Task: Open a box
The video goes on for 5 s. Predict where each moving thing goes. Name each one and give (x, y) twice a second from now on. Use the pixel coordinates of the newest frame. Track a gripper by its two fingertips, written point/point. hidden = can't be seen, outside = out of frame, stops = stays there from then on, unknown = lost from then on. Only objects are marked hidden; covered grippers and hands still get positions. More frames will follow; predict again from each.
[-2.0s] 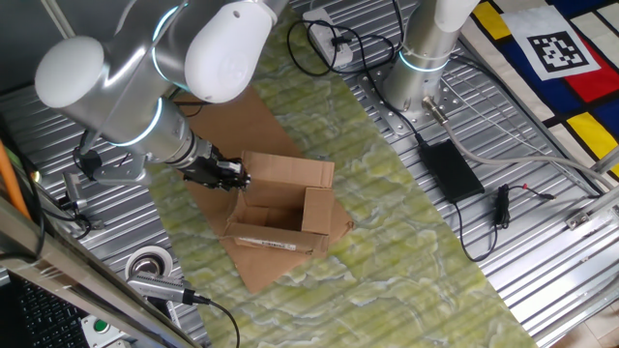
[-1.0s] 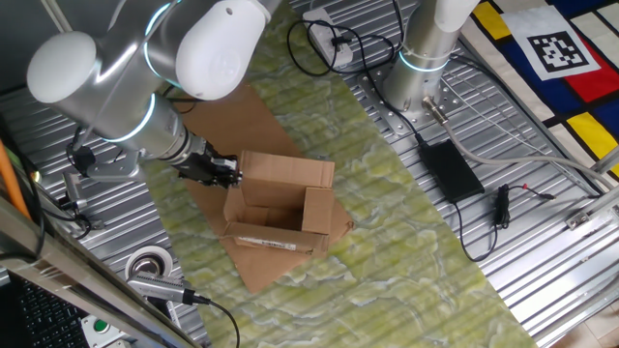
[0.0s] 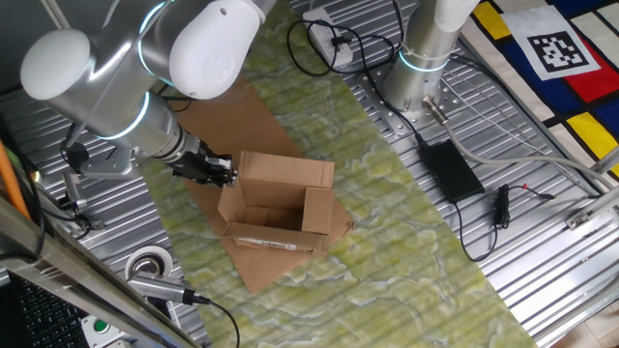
gripper: (231, 183)/(223, 183) (229, 181)/(220, 181) (227, 182)/(219, 182) (226, 184)/(217, 183) (229, 184)/(215, 183) (227, 183)/(210, 182) (225, 182)/(214, 181) (222, 183)/(214, 183) (221, 185)/(213, 184) stops

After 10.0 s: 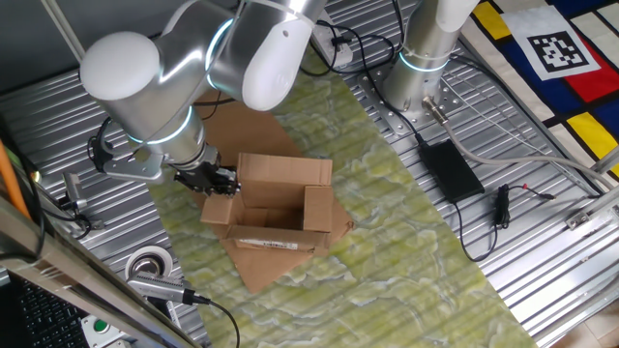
brown cardboard box: (278, 206) (278, 206) (278, 206) (279, 206) (278, 208) (277, 209) (274, 203) (270, 200) stops
gripper: (229, 194)/(212, 192) (232, 194)/(214, 192) (233, 198)/(216, 195) (236, 200)/(220, 197) (236, 201)/(225, 198) (232, 198)/(230, 198) (230, 191)/(229, 190) (225, 191)/(223, 191) (223, 189)/(222, 189) (227, 189)/(217, 188) (233, 185)/(208, 181)

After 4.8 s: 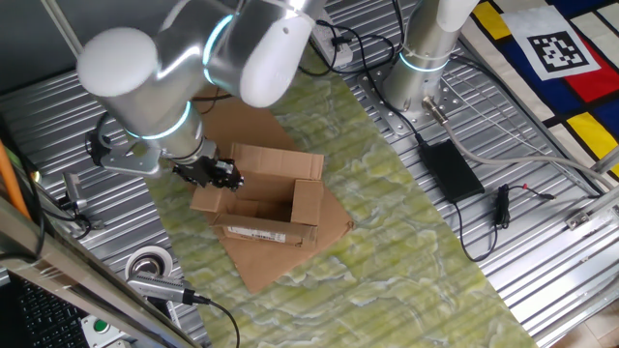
gripper: (230, 187)/(209, 184) (242, 186)/(216, 182) (263, 192)/(238, 188) (269, 194)/(252, 191) (271, 194)/(254, 191) (271, 194)/(254, 191) (271, 194)/(254, 191) (271, 194)/(254, 191) (266, 191)/(248, 187) (227, 171)/(209, 171) (226, 166)/(201, 165)

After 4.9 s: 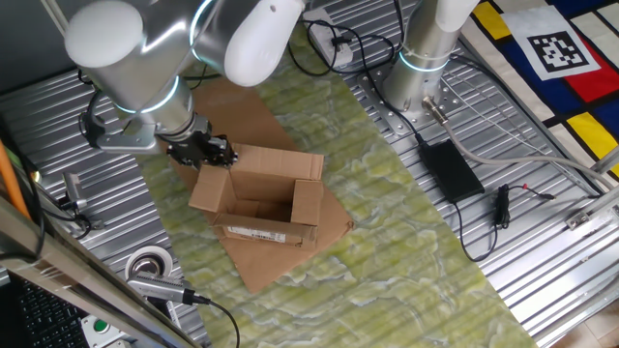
gripper: (226, 166)/(201, 166) (226, 166)/(200, 166) (230, 169)/(204, 168) (258, 181)/(231, 178) (273, 189)/(247, 185) (275, 194)/(257, 191) (282, 197)/(265, 193) (284, 197)/(267, 194) (287, 197)/(271, 193) (292, 196)/(275, 192) (292, 195)/(276, 191)

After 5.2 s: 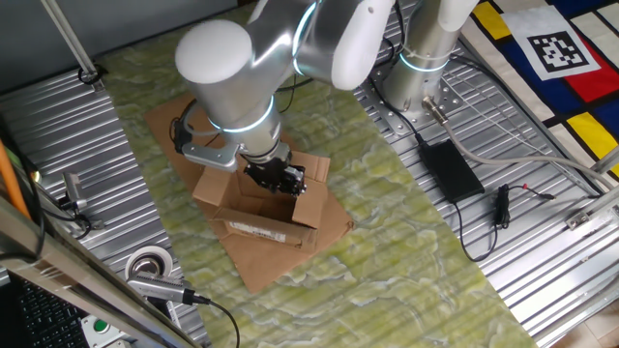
gripper: (293, 195)/(277, 190) (296, 194)/(280, 189) (301, 197)/(285, 191) (306, 199)/(291, 193) (314, 202)/(291, 192) (315, 203)/(293, 193) (315, 203)/(292, 194) (316, 202)/(291, 194) (317, 201)/(291, 195) (322, 202)/(297, 196) (331, 204)/(305, 197)

